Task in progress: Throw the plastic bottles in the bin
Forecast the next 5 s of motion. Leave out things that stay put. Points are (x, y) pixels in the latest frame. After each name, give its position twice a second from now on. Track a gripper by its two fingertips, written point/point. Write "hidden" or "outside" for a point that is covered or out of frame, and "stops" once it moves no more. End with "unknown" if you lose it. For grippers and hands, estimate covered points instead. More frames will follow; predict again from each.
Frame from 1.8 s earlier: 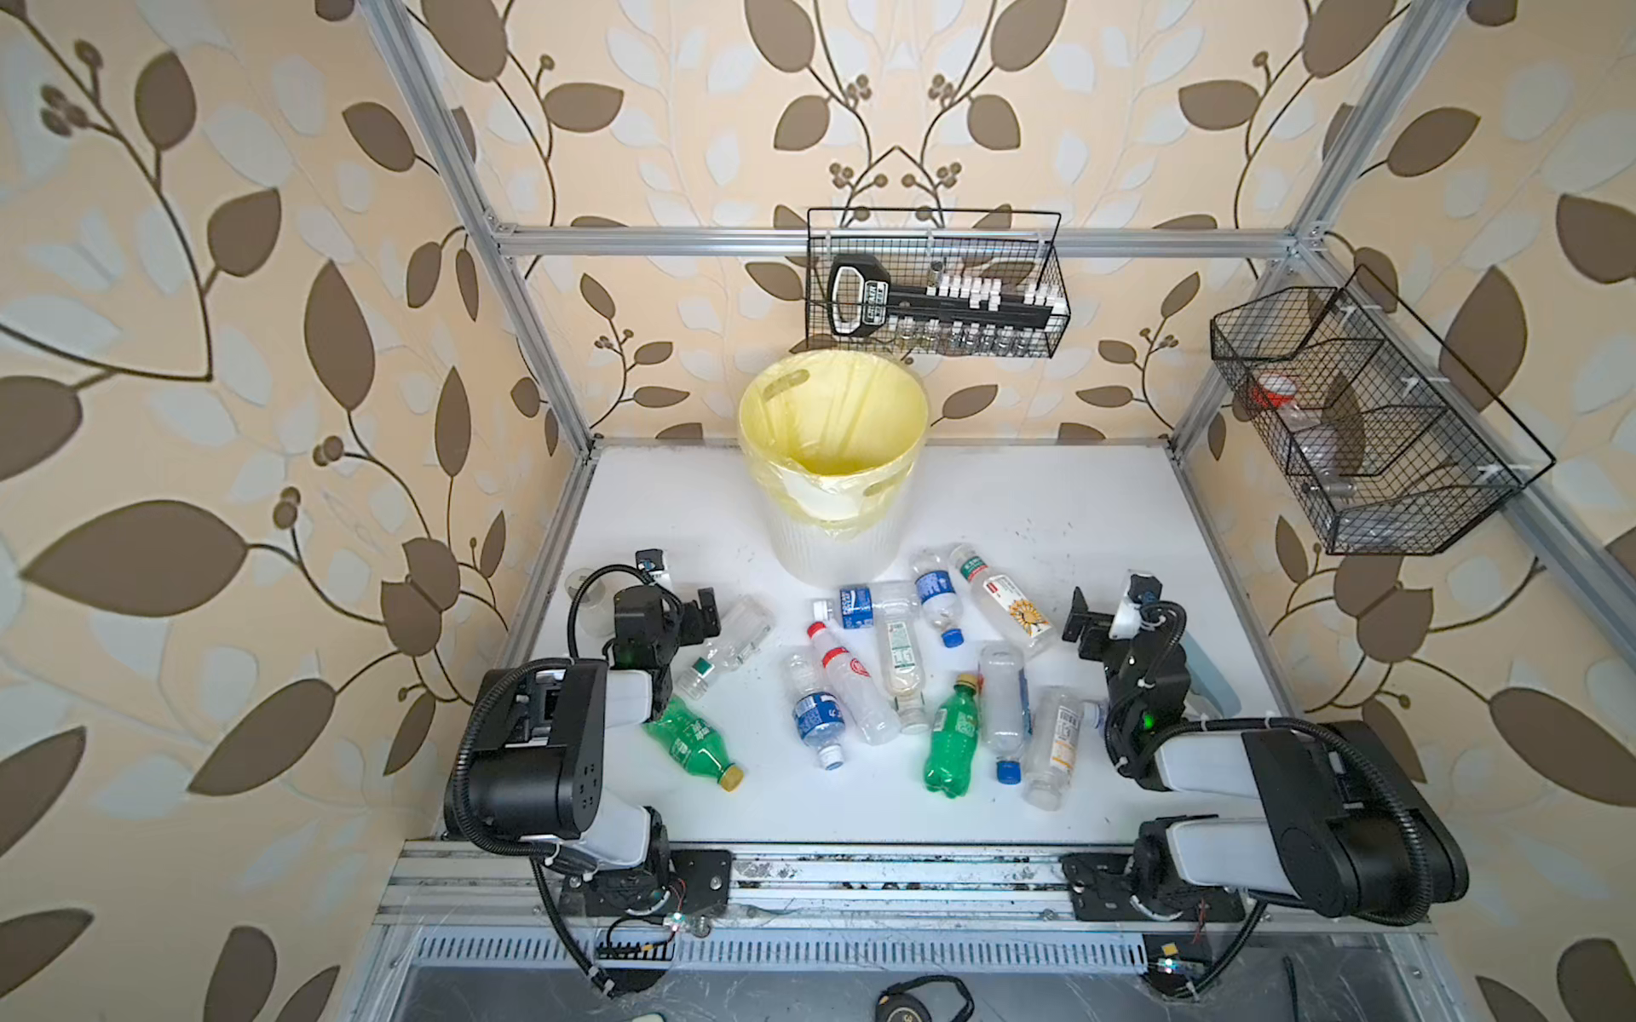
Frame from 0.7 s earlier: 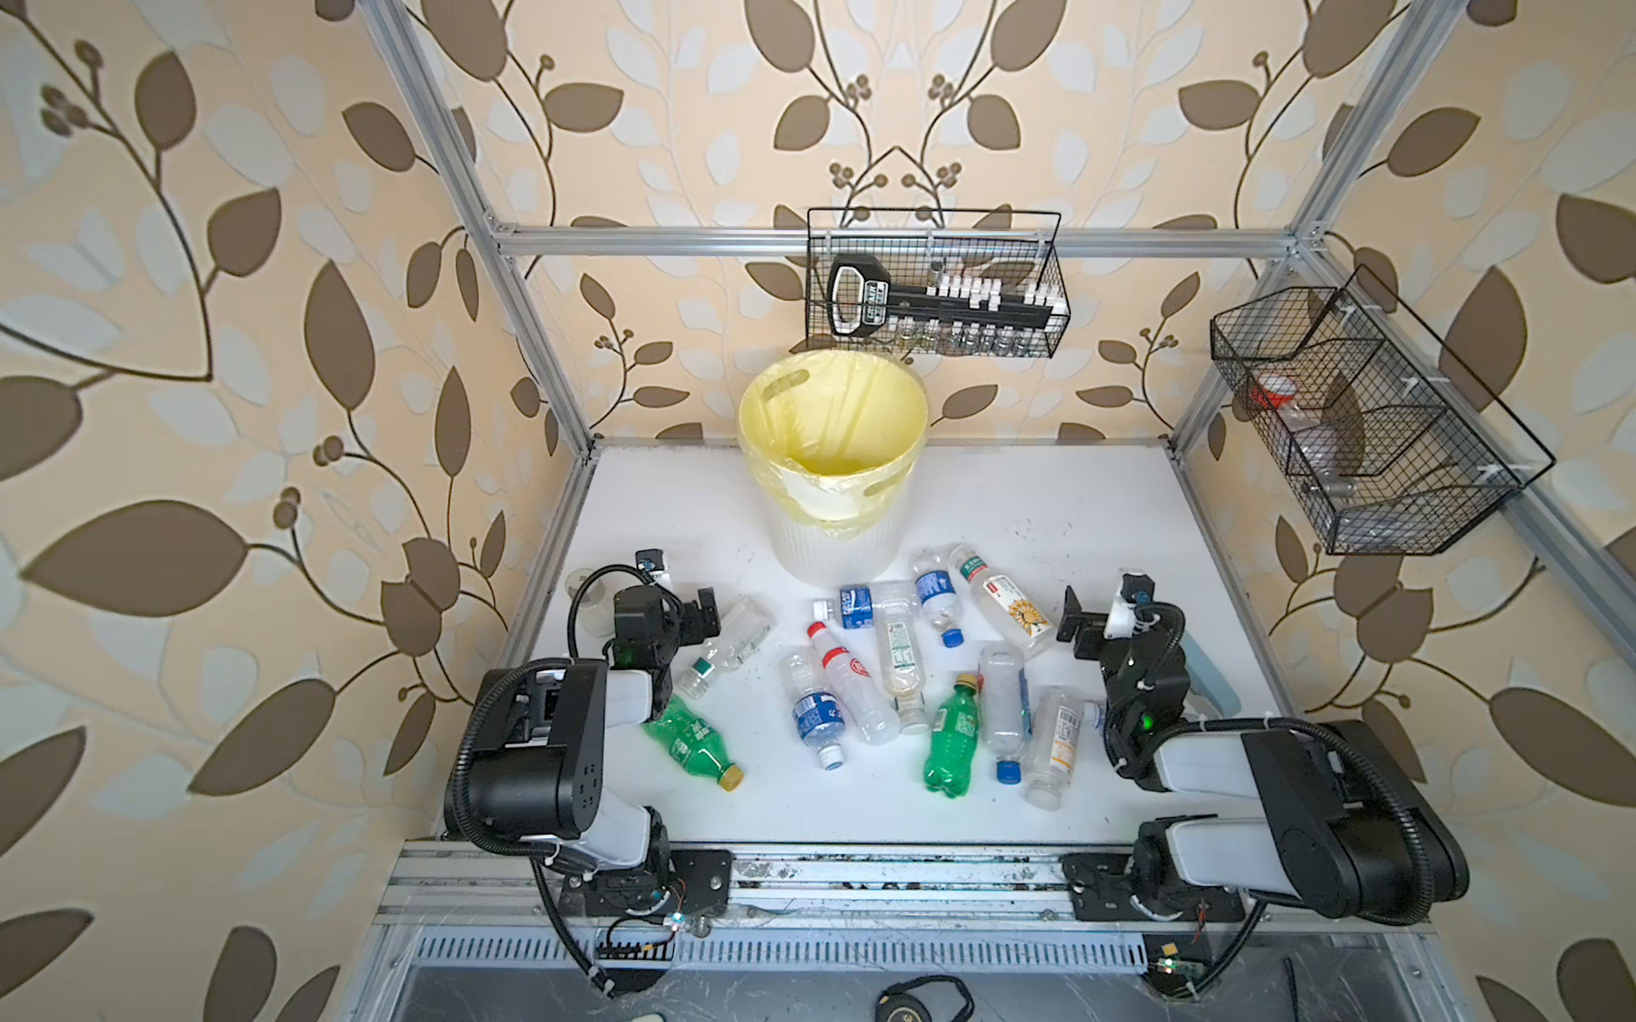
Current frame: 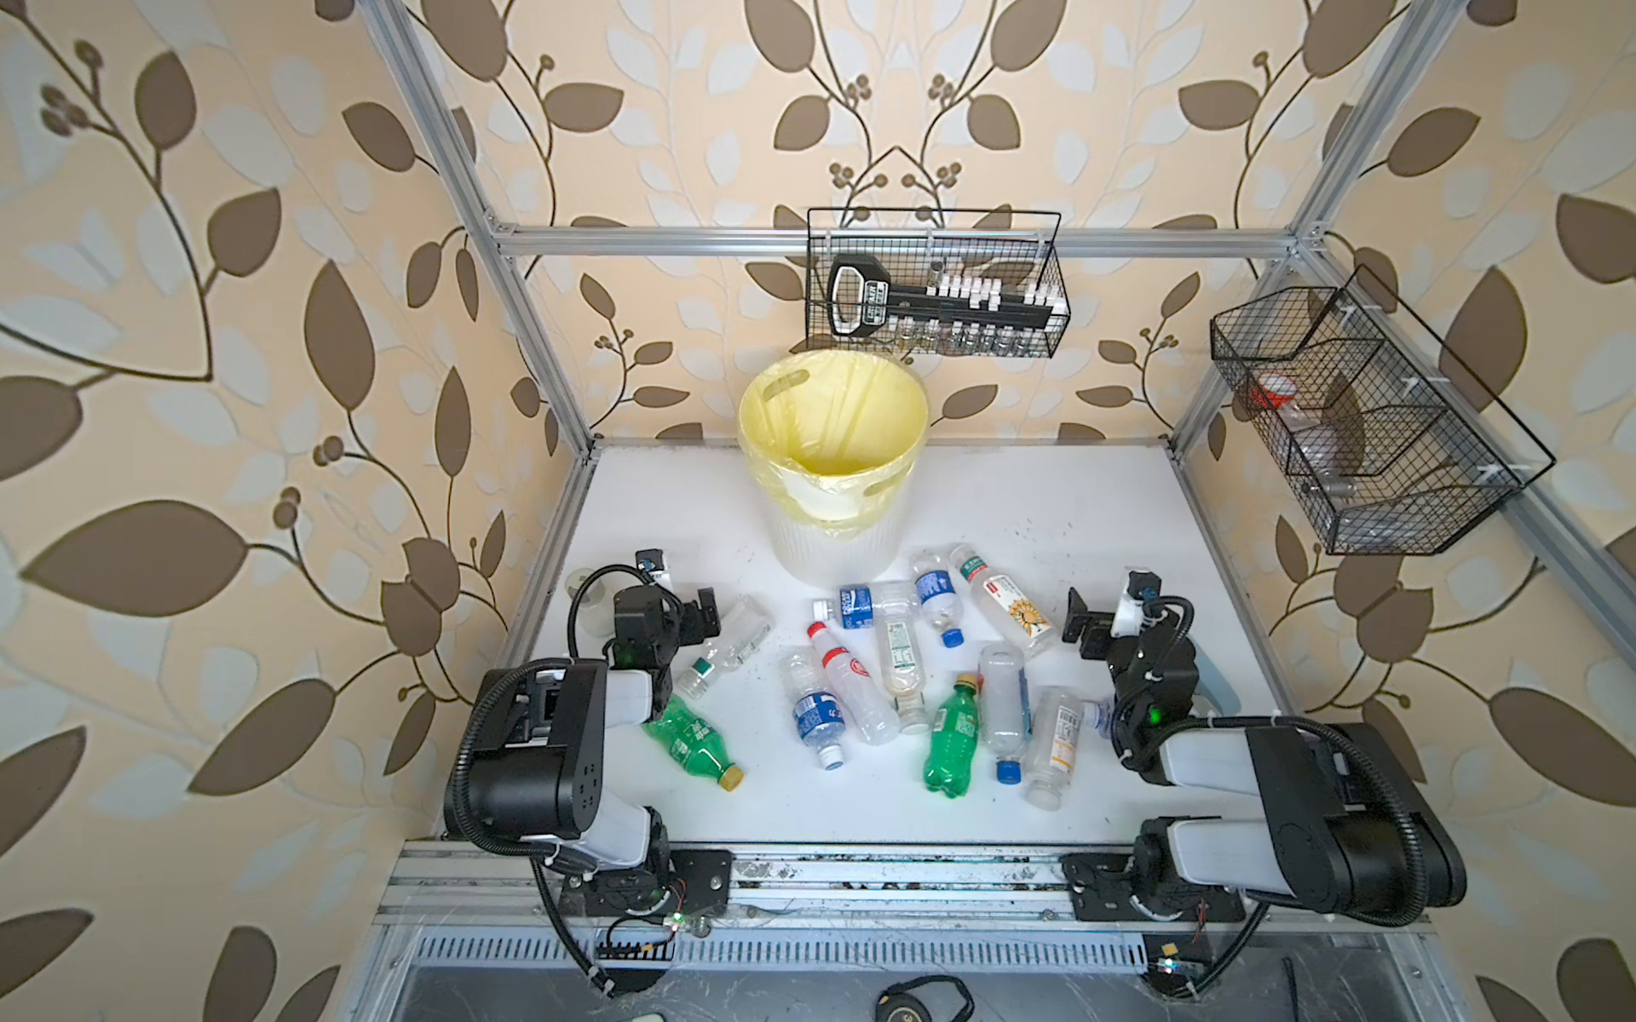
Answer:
clear bottle with orange and green label: (1005, 600) (1005, 600) (1005, 600) (1005, 600) (1005, 600) (1005, 600) (1005, 600) (1006, 599) (1014, 591) (1024, 577) (1038, 553)
robot's left gripper: (651, 600)/(710, 592) (644, 587)/(704, 578) (644, 574)/(705, 568) (675, 539)/(733, 547) (704, 584)/(753, 599) (706, 606)/(754, 620) (706, 614)/(754, 627) stops
robot's right gripper: (1071, 591)/(1138, 594) (1069, 585)/(1137, 588) (1079, 564)/(1148, 573) (1040, 559)/(1108, 560) (1009, 590)/(1072, 585) (995, 597)/(1054, 587) (985, 598)/(1036, 588) (990, 601)/(1034, 591) (998, 600)/(1028, 593) (1011, 583)/(1040, 580) (1027, 563)/(1056, 564)

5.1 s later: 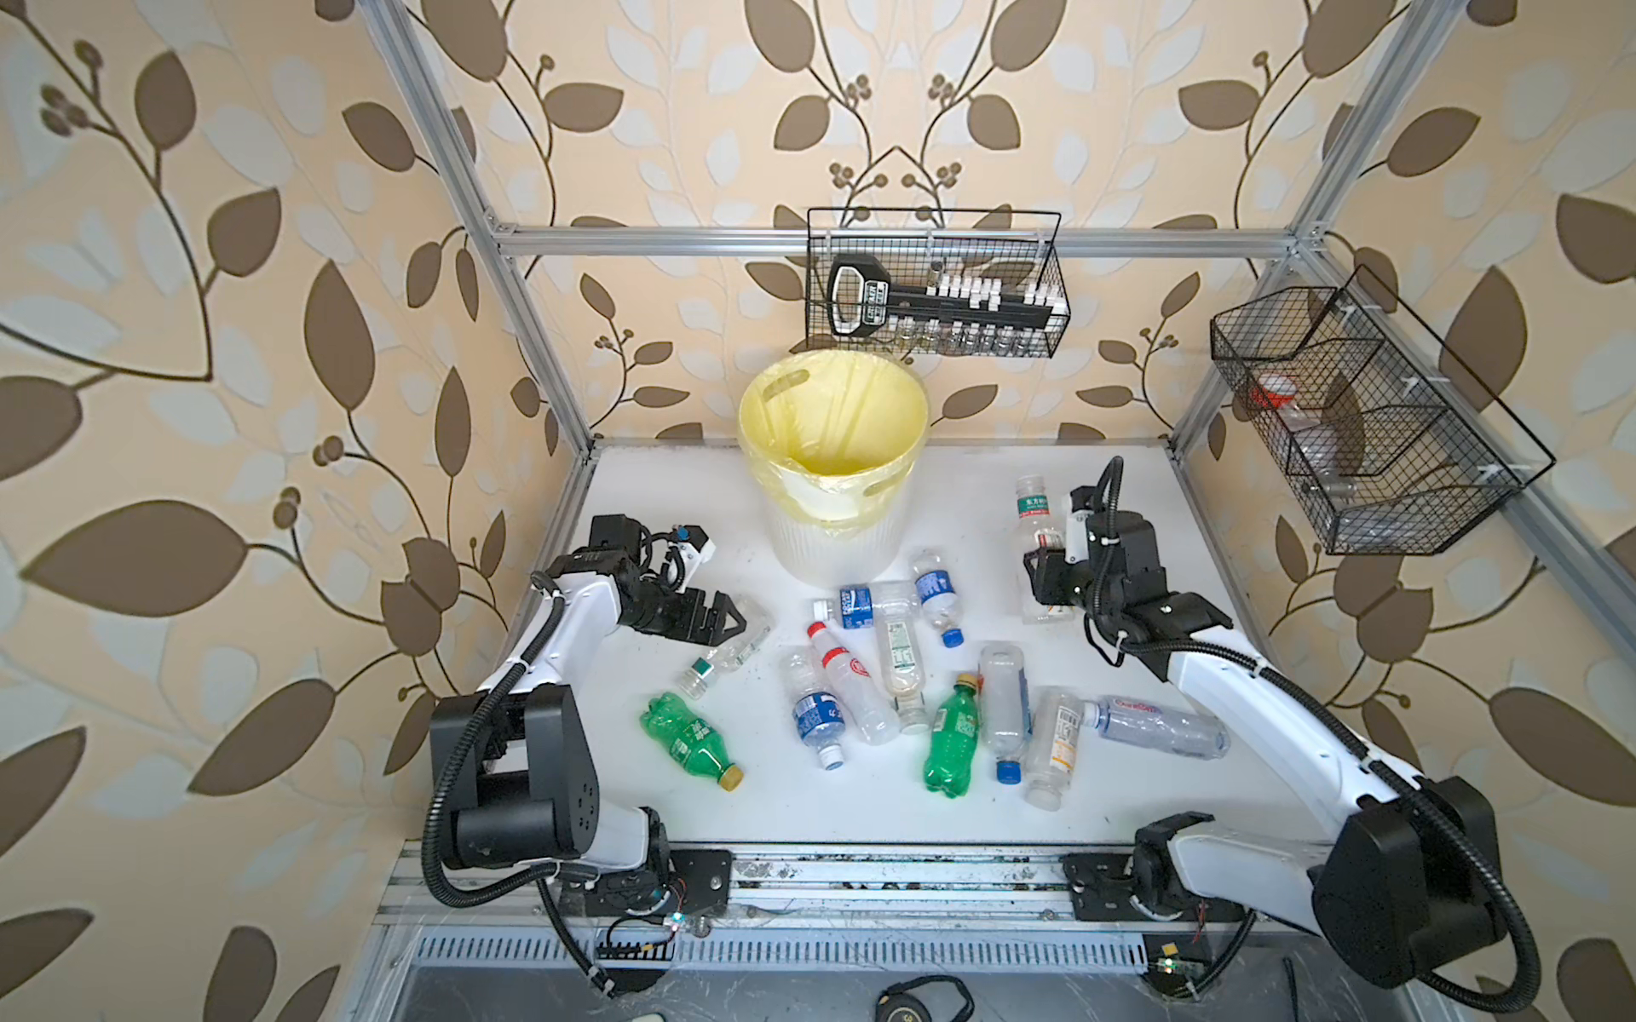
clear bottle with orange and green label: (1040, 549) (1043, 516) (1040, 457) (1048, 428) (992, 430) (870, 409) hidden hidden hidden hidden hidden
robot's right gripper: (1027, 559)/(1056, 560) (1032, 524)/(1059, 526) (1037, 459)/(1063, 460) (1034, 438)/(1059, 437) (1003, 463)/(1031, 456) (841, 335)/(909, 321) (922, 373)/(993, 356) (940, 460)/(1004, 449) (973, 535)/(1035, 530) (982, 571)/(1044, 574) (984, 567)/(1044, 575)

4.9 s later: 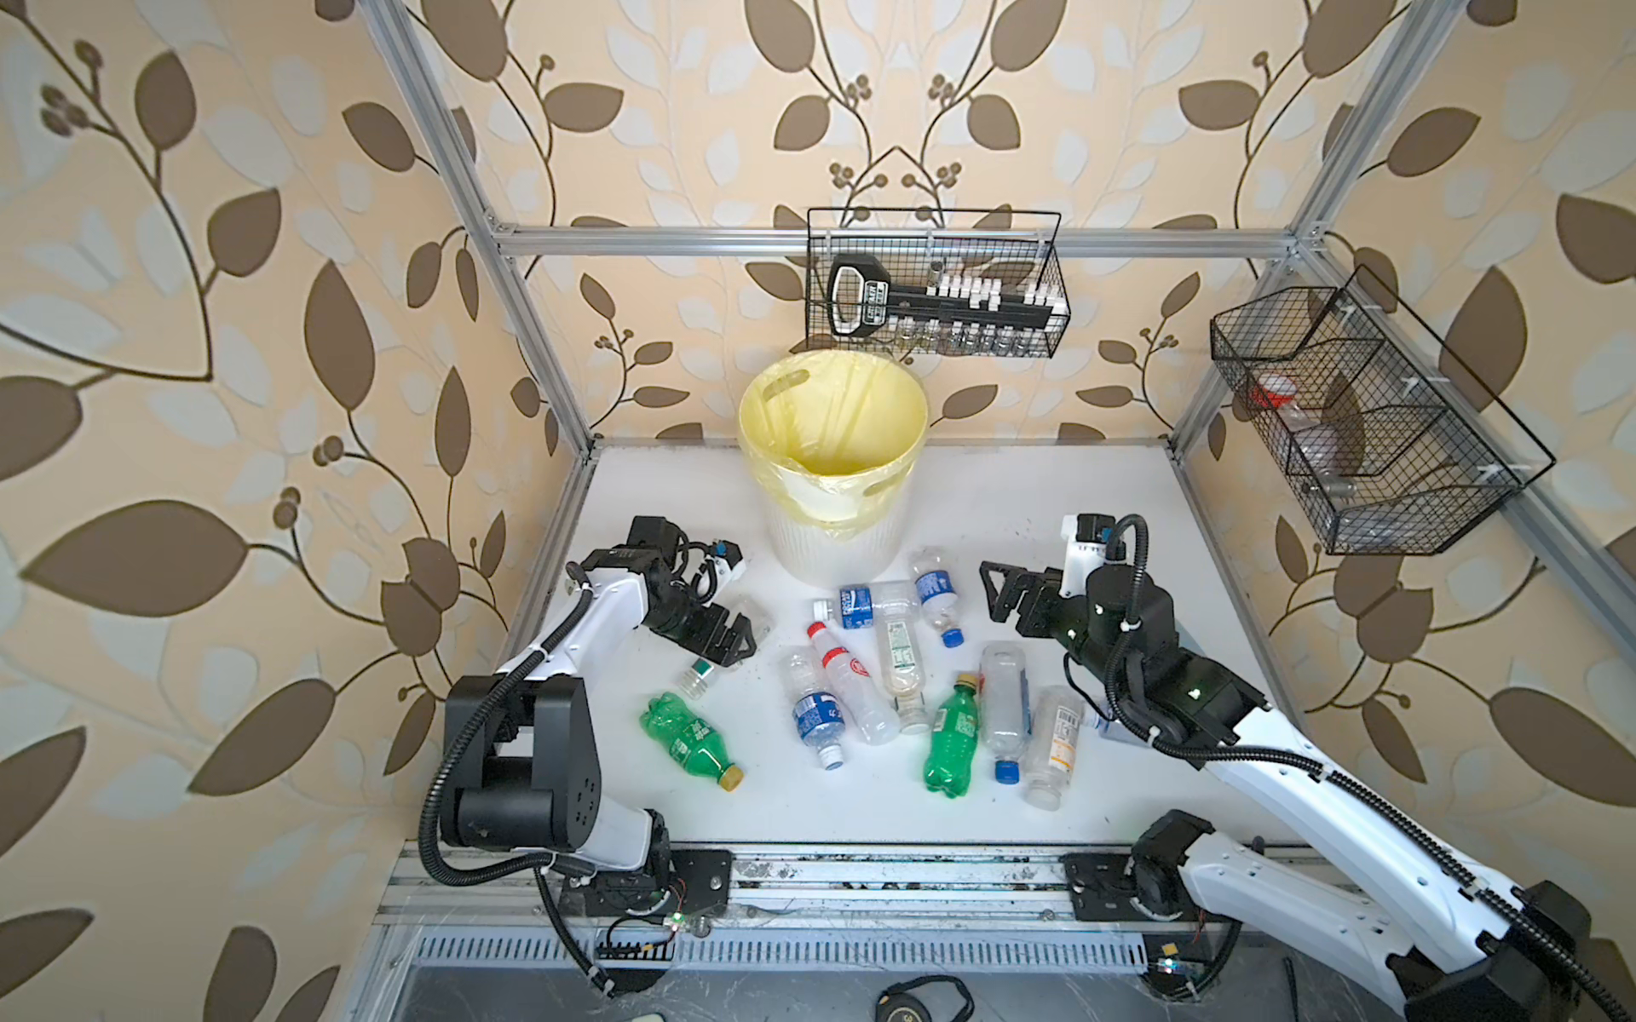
clear bottle with green neck band: (729, 644) (729, 644) (729, 644) (729, 641) (729, 641) (723, 624) (709, 603) (696, 578) (686, 539) (674, 494) (670, 462)
robot's left gripper: (704, 629)/(752, 651) (702, 620)/(750, 643) (710, 628)/(755, 651) (716, 632)/(748, 648) (719, 634)/(747, 646) (717, 615)/(745, 625) (704, 597)/(734, 607) (688, 570)/(720, 578) (676, 530)/(711, 539) (658, 479)/(697, 488) (637, 451)/(681, 460)
robot's right gripper: (984, 566)/(1044, 573) (984, 568)/(1045, 577) (987, 573)/(1046, 584) (990, 570)/(1048, 583) (999, 571)/(1056, 585) (1008, 573)/(1065, 588) (1007, 576)/(1063, 593) (1012, 586)/(1067, 604) stops

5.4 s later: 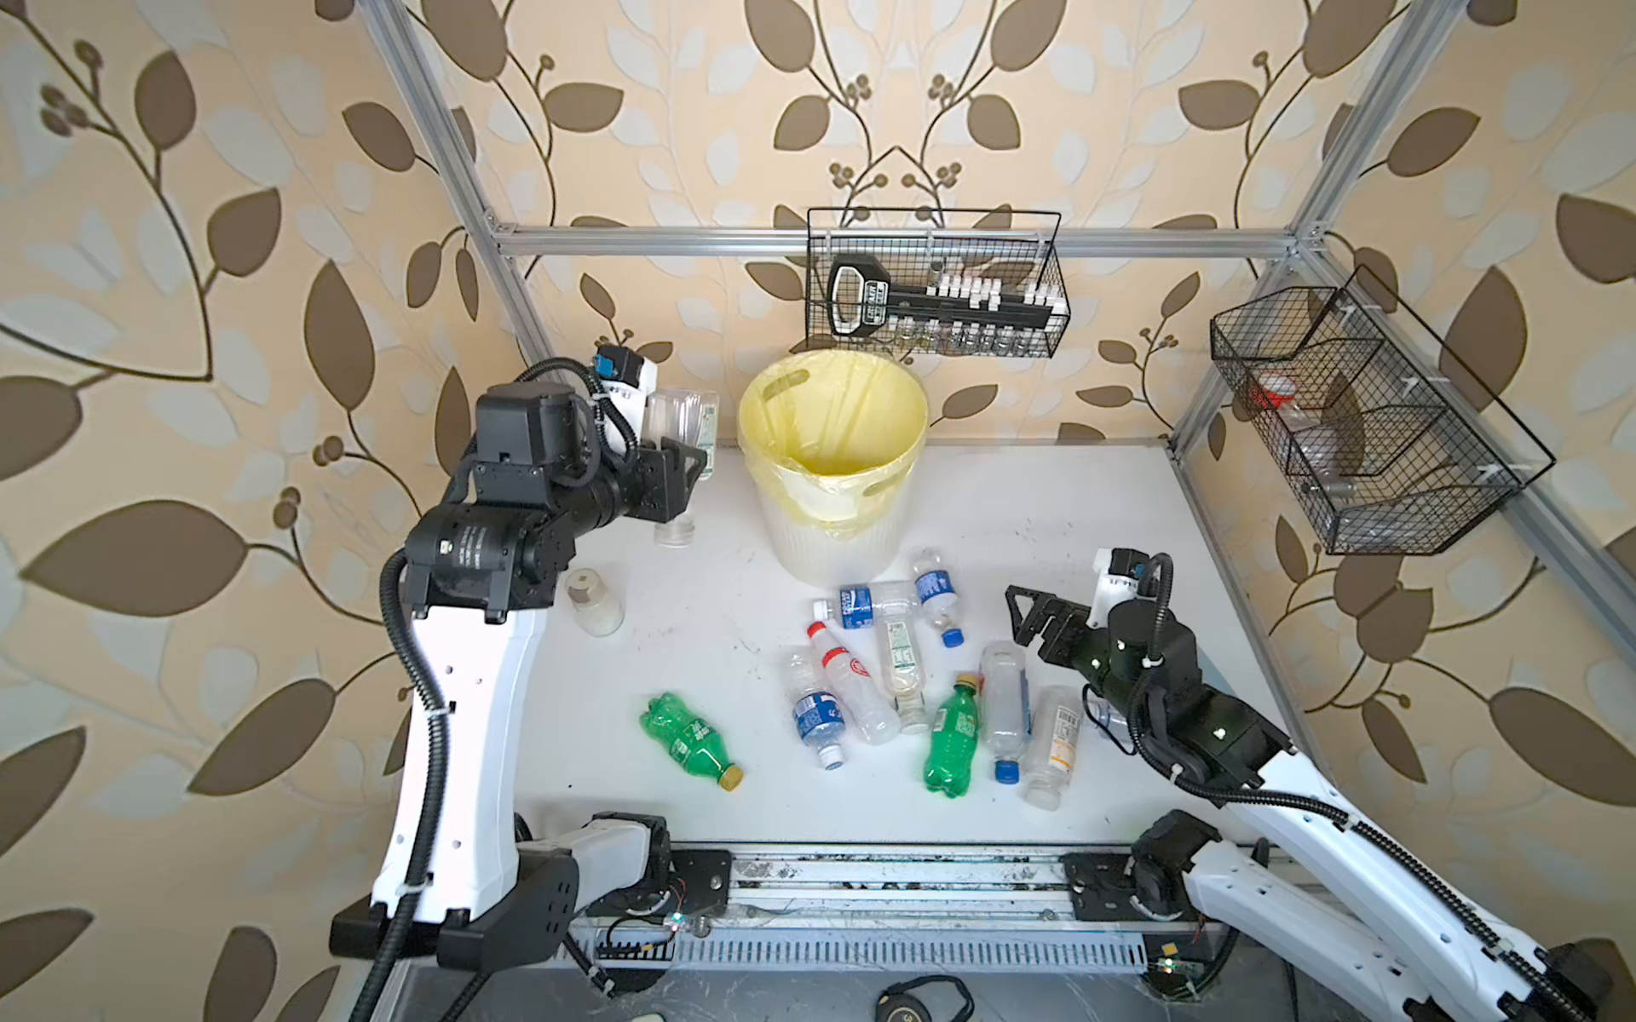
clear bottle with green neck band: (685, 465) (757, 360) hidden hidden hidden hidden hidden hidden hidden hidden hidden
robot's left gripper: (662, 451)/(703, 457) (747, 350)/(811, 351) (663, 346)/(746, 358) (696, 465)/(766, 478) (688, 507)/(758, 521) (677, 540)/(745, 554) (674, 567)/(739, 581) (666, 581)/(730, 594) stops
robot's right gripper: (1009, 591)/(1066, 608) (1022, 588)/(1079, 606) (1028, 590)/(1088, 610) (1056, 602)/(1118, 637) (1104, 622)/(1159, 680) (1130, 634)/(1175, 702) (1130, 670)/(1165, 741) (1133, 689)/(1161, 762) (1126, 699)/(1146, 767) (1128, 714)/(1138, 762) (1133, 721)/(1140, 757)

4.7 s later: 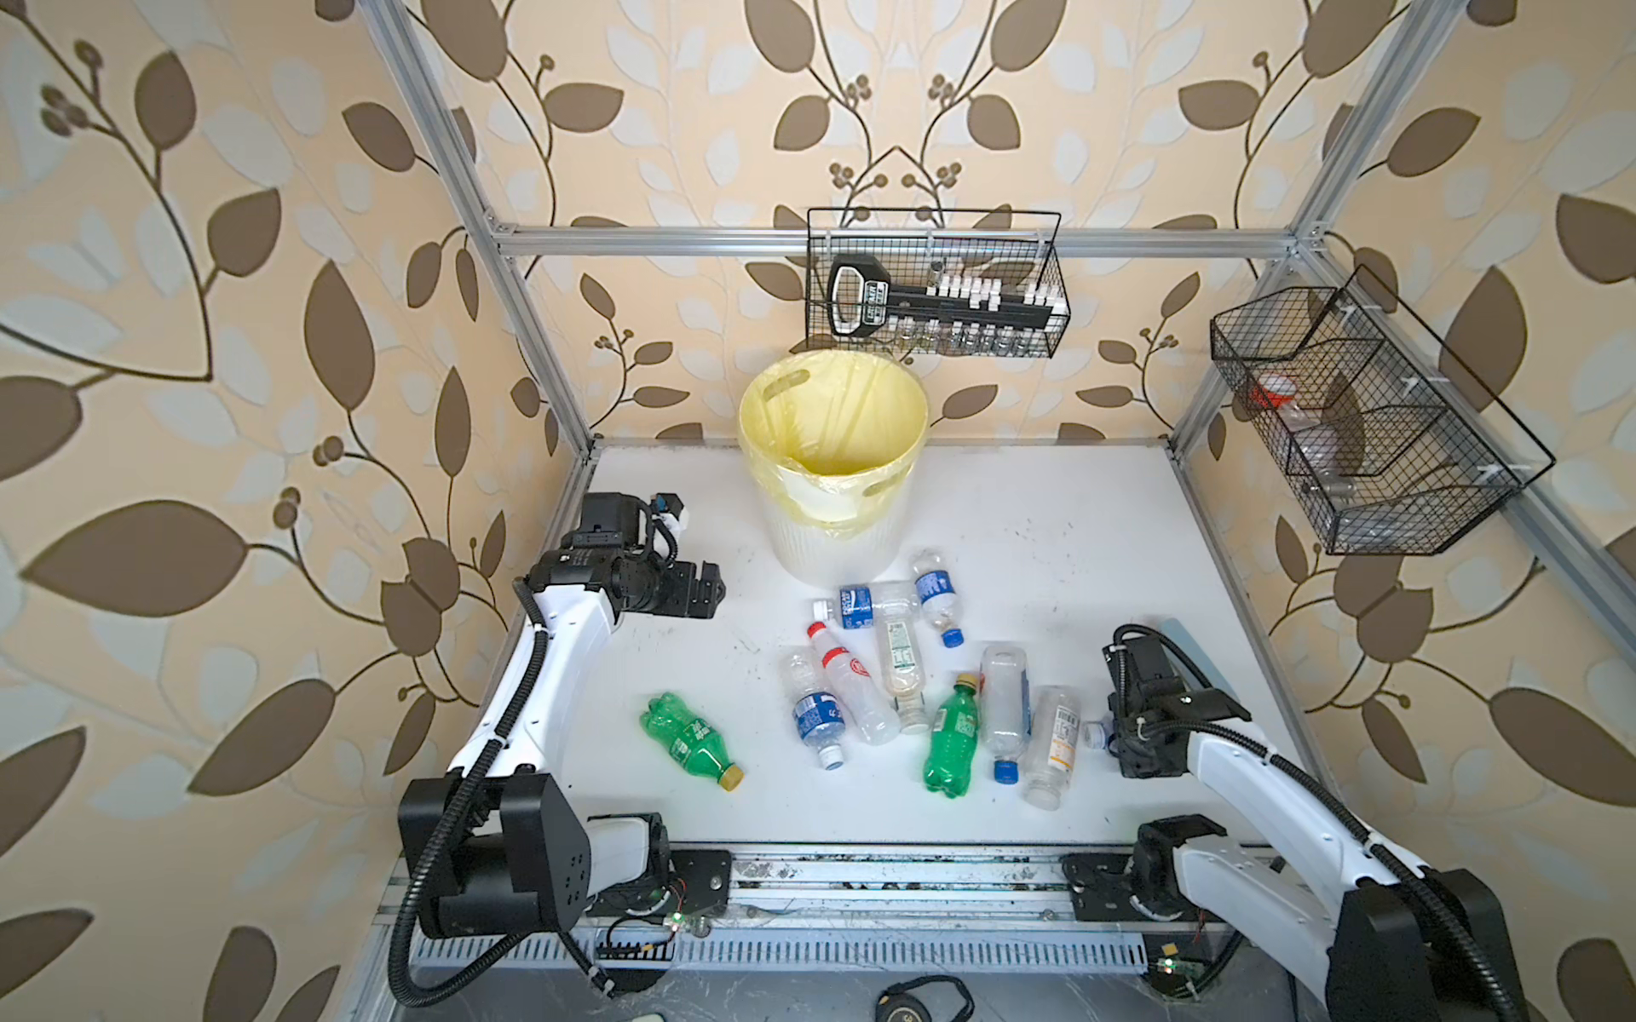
bluish clear bottle with white cap: (1153, 733) (1163, 738) (1172, 734) (1175, 715) (1135, 659) (1079, 597) (1039, 527) (1041, 499) (1033, 509) (961, 450) hidden
robot's right gripper: (1130, 717)/(1138, 760) (1139, 723)/(1146, 758) (1149, 726)/(1155, 759) (1149, 705)/(1157, 737) (1108, 656)/(1122, 681) (1027, 606)/(1045, 622) (1002, 537)/(1019, 547) (1000, 510)/(1018, 515) (1015, 538)/(1034, 540) (928, 482)/(953, 481) (837, 409)/(910, 410)

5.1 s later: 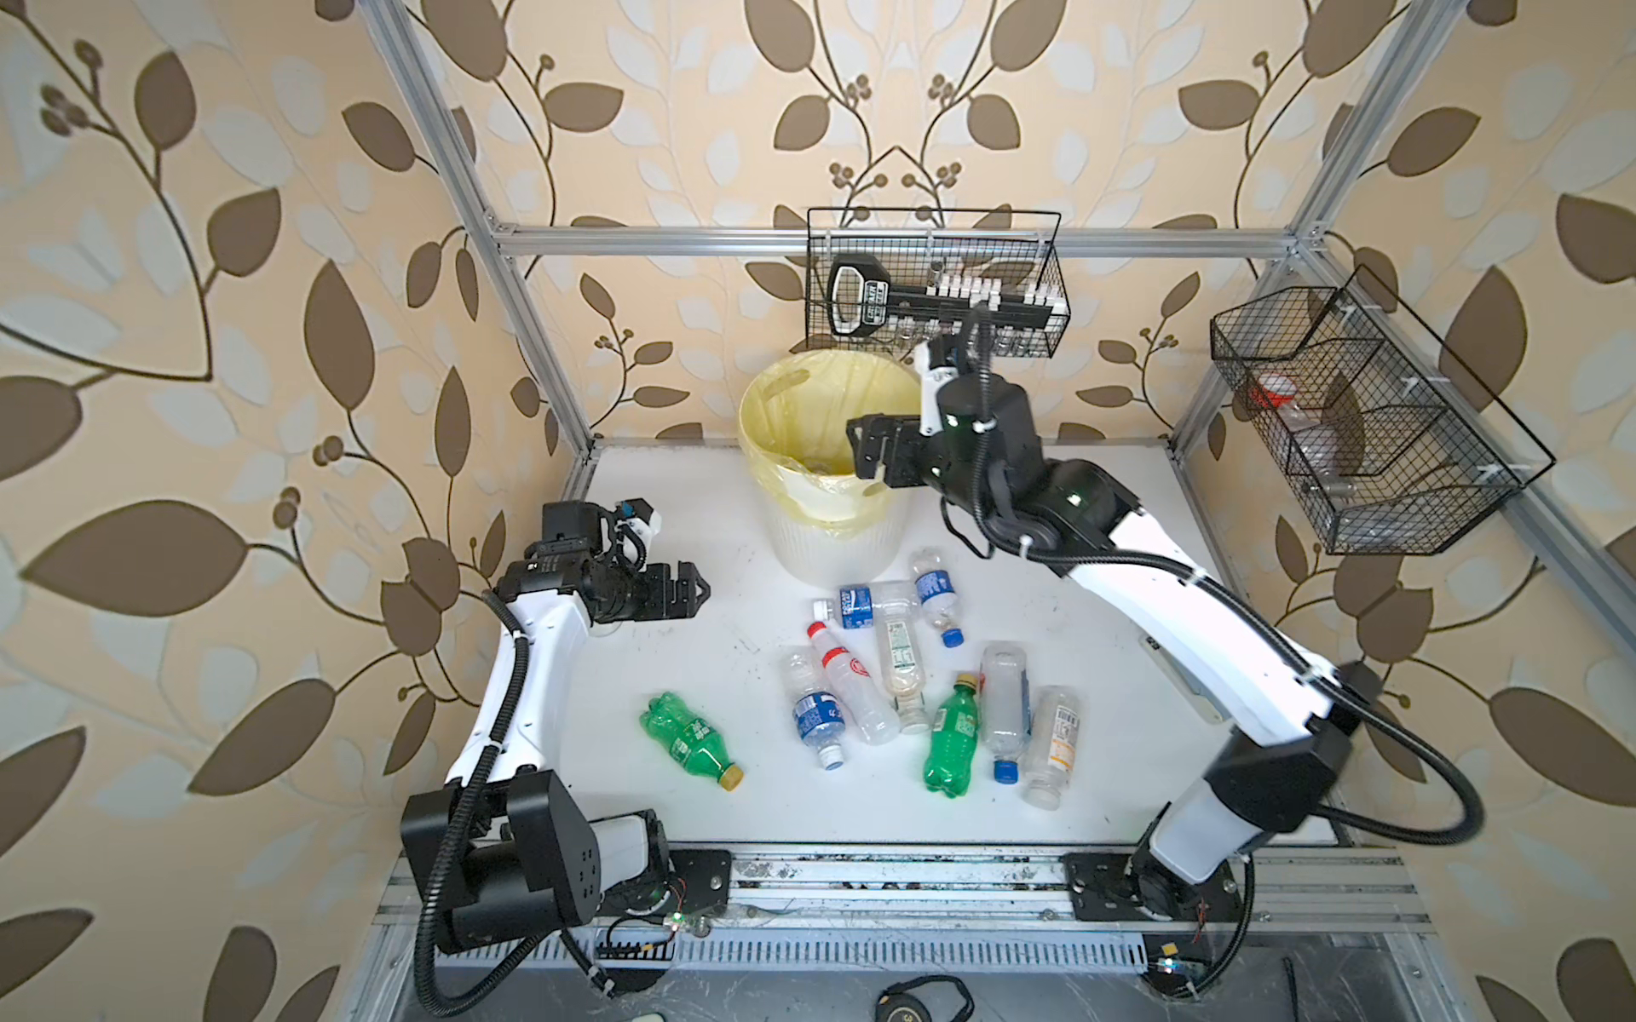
green bottle with yellow cap: (690, 741) (690, 741) (690, 741) (690, 741) (690, 741) (690, 741) (691, 739) (694, 726) (697, 709) (700, 696) (703, 693)
robot's left gripper: (648, 596)/(707, 592) (651, 593)/(710, 591) (653, 594)/(711, 595) (658, 600)/(714, 610) (660, 638)/(709, 666) (682, 669)/(702, 726) (686, 687)/(688, 753) (691, 692)/(692, 758) (689, 680)/(697, 741) (687, 669)/(698, 726) (690, 686)/(697, 723)
robot's right gripper: (853, 423)/(926, 423) (971, 491)/(1032, 502) (982, 527)/(1045, 541) (987, 562)/(1049, 578) (997, 570)/(1058, 589) (999, 575)/(1060, 596) (1003, 576)/(1063, 600) (1003, 579)/(1063, 604) (1002, 589)/(1062, 614) (1011, 596)/(1069, 622) (1015, 595)/(1073, 622)

